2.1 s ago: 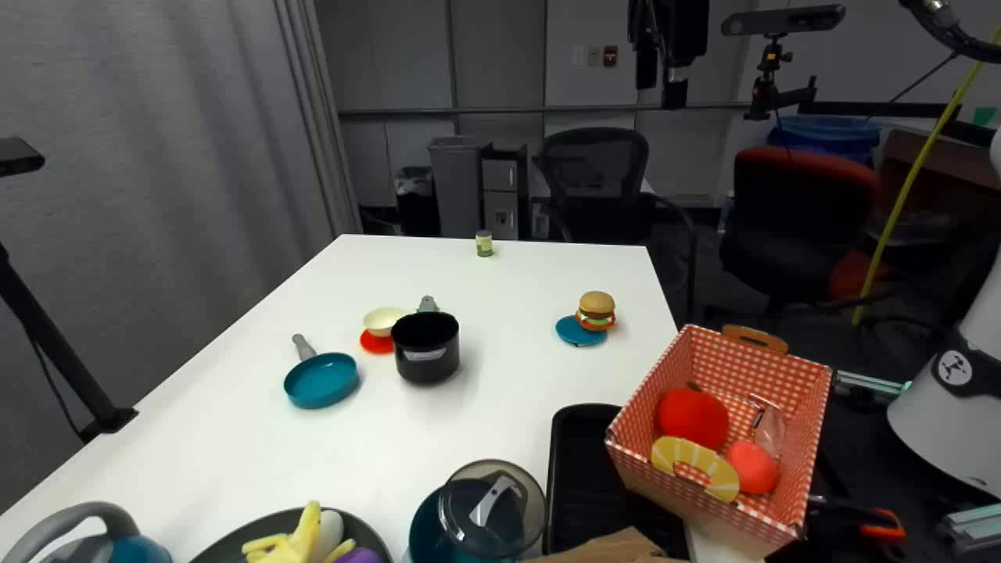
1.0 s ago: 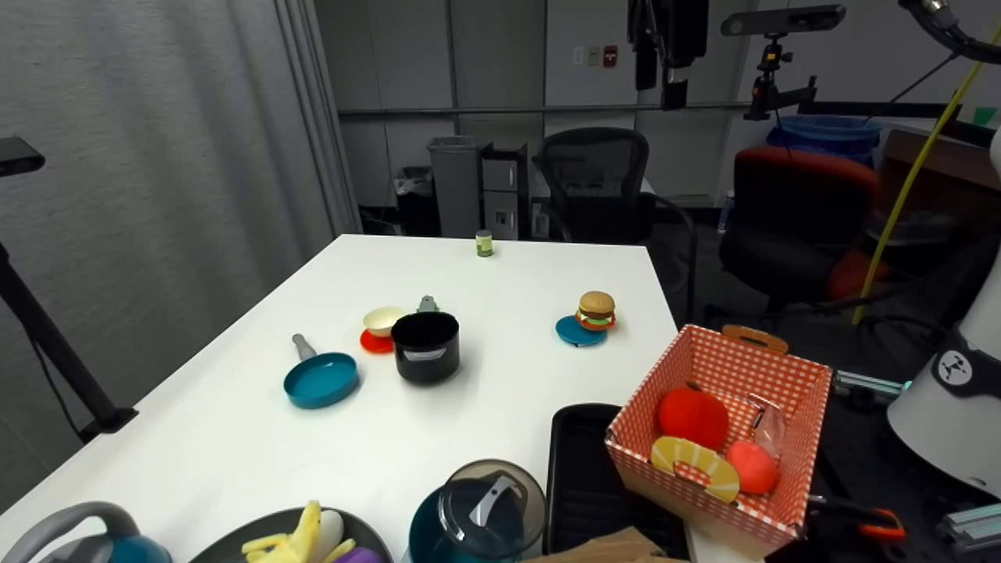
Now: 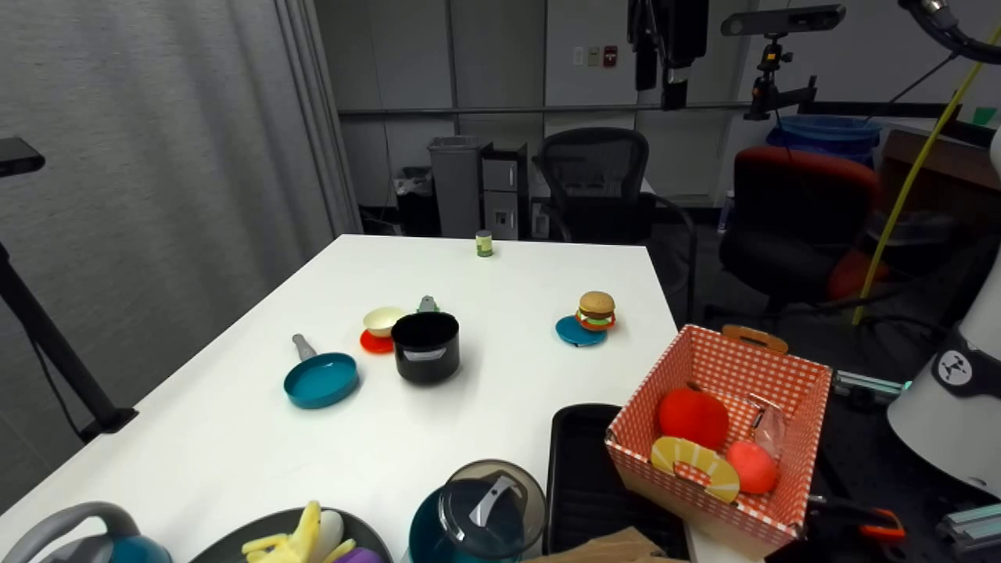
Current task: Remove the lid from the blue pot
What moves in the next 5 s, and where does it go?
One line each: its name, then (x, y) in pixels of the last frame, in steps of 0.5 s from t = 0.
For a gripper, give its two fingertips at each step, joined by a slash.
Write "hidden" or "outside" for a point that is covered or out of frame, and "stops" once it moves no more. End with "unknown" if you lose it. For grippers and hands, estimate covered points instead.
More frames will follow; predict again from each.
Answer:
gripper: (645, 87)/(670, 107) (645, 87)/(670, 107) (645, 87)/(670, 107) (645, 87)/(670, 107) (644, 91)/(669, 110) (639, 107)/(665, 129) (621, 154)/(646, 182) (610, 201)/(642, 237) (593, 254)/(631, 298) (554, 301)/(594, 349) (512, 343)/(556, 390)

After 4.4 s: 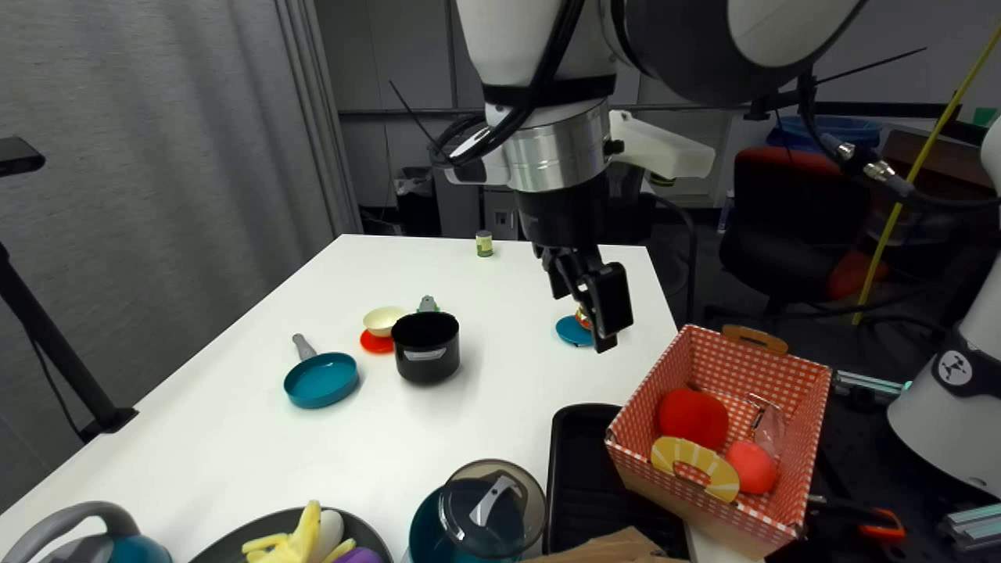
glass lid with gray handle: (491, 508) (491, 508) (491, 508) (491, 508) (491, 508) (491, 508) (491, 508) (485, 507) (465, 494) (444, 485) (433, 495)
gripper: (563, 293)/(603, 342) (521, 334)/(564, 382) (487, 374)/(538, 420) (465, 407)/(524, 453) (467, 428)/(530, 468) (467, 447)/(532, 487) (463, 454)/(526, 493) (461, 461)/(511, 491) (458, 463)/(479, 476) (451, 461)/(457, 466) (427, 447)/(432, 453)

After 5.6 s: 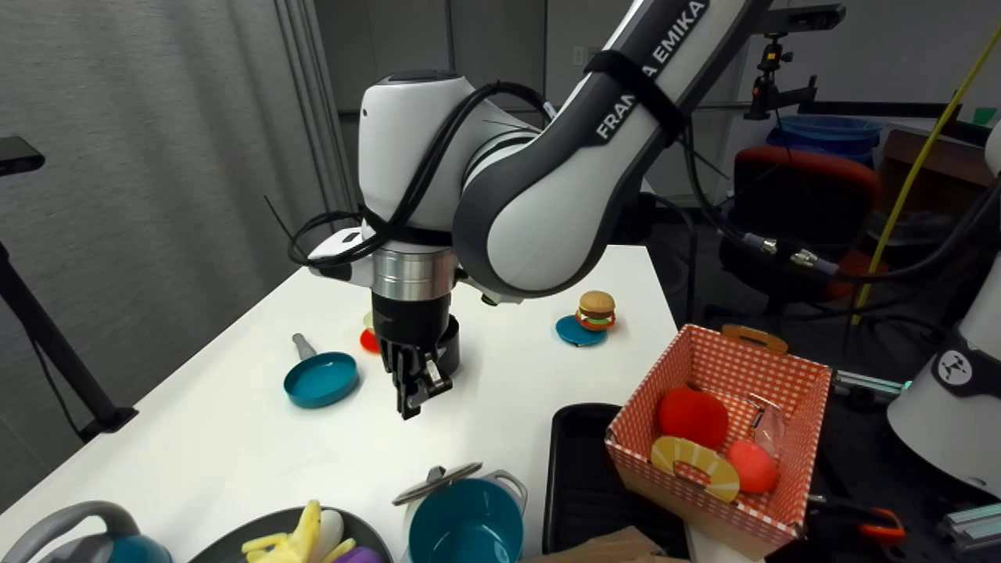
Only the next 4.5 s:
gripper: (406, 408)/(410, 414) (404, 382)/(407, 388) (471, 331)/(472, 337) (533, 310)/(534, 315) (558, 282)/(559, 287) (580, 266)/(581, 271) (595, 252)/(601, 272) (595, 231)/(608, 270) (594, 224)/(607, 262) (597, 222)/(611, 260)

